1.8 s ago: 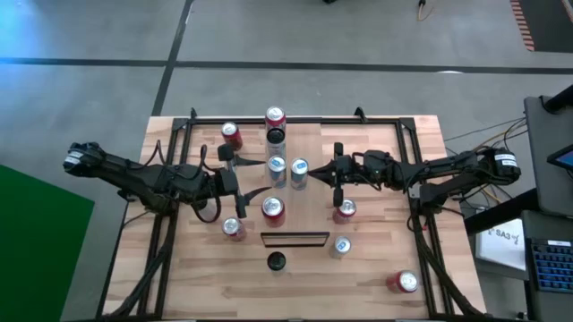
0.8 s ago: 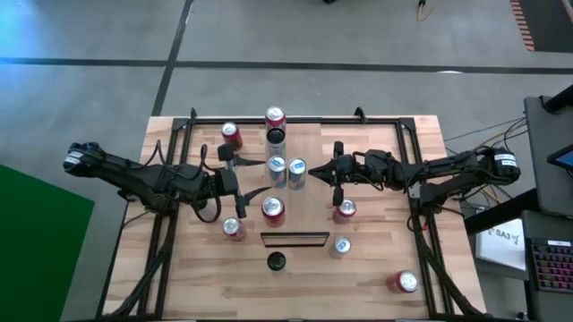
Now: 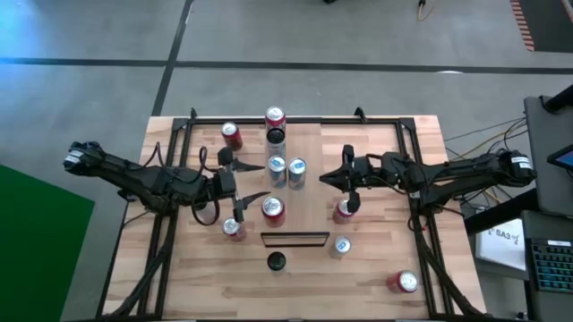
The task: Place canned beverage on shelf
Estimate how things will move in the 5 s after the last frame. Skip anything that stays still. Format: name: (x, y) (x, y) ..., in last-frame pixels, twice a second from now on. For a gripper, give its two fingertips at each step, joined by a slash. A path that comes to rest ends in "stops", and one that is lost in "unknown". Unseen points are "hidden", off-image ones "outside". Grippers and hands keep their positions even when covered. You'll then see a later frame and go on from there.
robot's left gripper: (265, 168)/(269, 190) (265, 171)/(269, 193) (264, 177)/(268, 199) (265, 180)/(268, 201) (264, 187)/(266, 209) stops
robot's right gripper: (318, 178)/(318, 178) (320, 187)/(320, 187) (339, 192)/(339, 192) (360, 202)/(360, 202) (365, 215)/(365, 215) (356, 219)/(356, 219) (352, 216)/(352, 216) (351, 218)/(350, 207) (351, 220)/(350, 205) (345, 216)/(347, 199) (346, 216)/(349, 196)

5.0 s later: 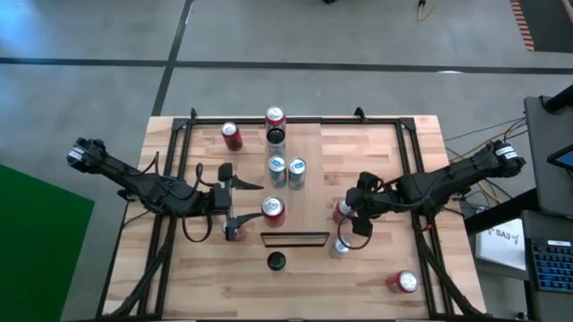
red soda can: (344, 212) (344, 212) (343, 212) (346, 199) (344, 172) (337, 149) (325, 136) (316, 131) (309, 128) (304, 124) (305, 124)
robot's left gripper: (264, 189)/(265, 211) (264, 189)/(265, 211) (264, 189)/(265, 211) (264, 185)/(267, 207) (265, 161)/(269, 184) (264, 130)/(268, 151) (261, 101)/(267, 122) (272, 98)/(275, 119) (273, 96)/(277, 116) (271, 96)/(275, 116) (267, 97)/(271, 117)
robot's right gripper: (346, 216)/(349, 196) (342, 219)/(345, 198) (342, 218)/(343, 201) (345, 207)/(347, 190) (344, 177)/(346, 159) (340, 153)/(343, 135) (325, 138)/(326, 121) (315, 133)/(316, 117) (310, 131)/(311, 115) (305, 127)/(306, 111) (304, 126)/(304, 110)

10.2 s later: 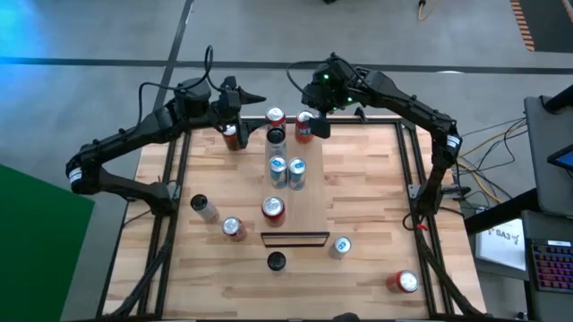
robot's right gripper: (301, 124)/(302, 104) (310, 122)/(309, 117) (319, 125)/(319, 124) (319, 127)/(319, 127) (315, 130)/(315, 129) (313, 129)/(313, 129) stops

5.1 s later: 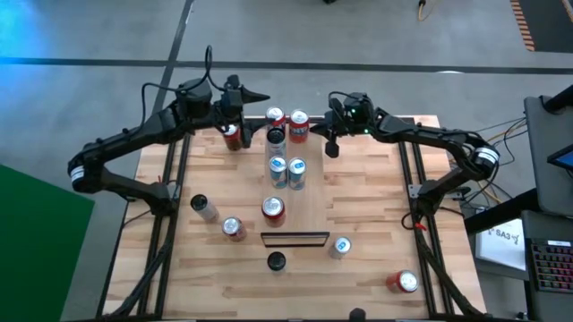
robot's left gripper: (270, 99)/(274, 118) (272, 100)/(277, 119) (272, 100)/(277, 119) (272, 100)/(277, 119) (272, 100)/(277, 119) (273, 101)/(277, 120) (274, 119)/(278, 139) (276, 141)/(277, 161) (271, 155)/(273, 177) (268, 163)/(269, 185) (269, 172)/(270, 194)
robot's right gripper: (309, 130)/(309, 130) (307, 128)/(307, 128) (307, 134)/(307, 133) (305, 131)/(305, 131) (305, 129)/(305, 129) (311, 133)/(311, 132) (318, 146)/(318, 146) (322, 178)/(322, 178) (328, 202)/(328, 202) (338, 227)/(338, 226) (351, 236)/(351, 236)

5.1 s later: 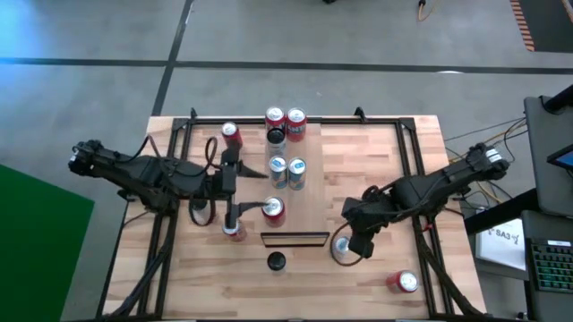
slim silver and blue can: (339, 248) (339, 248) (339, 248) hidden hidden hidden hidden hidden hidden (349, 233) (342, 221)
robot's left gripper: (268, 177)/(268, 200) (265, 193)/(265, 216) (266, 192)/(266, 215) (266, 192)/(266, 215) (266, 192)/(266, 215) (266, 192)/(266, 215) (266, 192)/(266, 215) (267, 193)/(267, 216) (273, 197)/(273, 220) (291, 203)/(292, 227) (311, 208)/(311, 234)
robot's right gripper: (354, 234)/(354, 234) (358, 241)/(358, 241) (355, 240)/(355, 240) (351, 246)/(356, 232) (339, 247)/(349, 229) (338, 256)/(349, 238) (337, 253)/(346, 237) (339, 250)/(346, 239) (351, 251)/(356, 239) (356, 237)/(358, 223) (348, 223)/(352, 209)

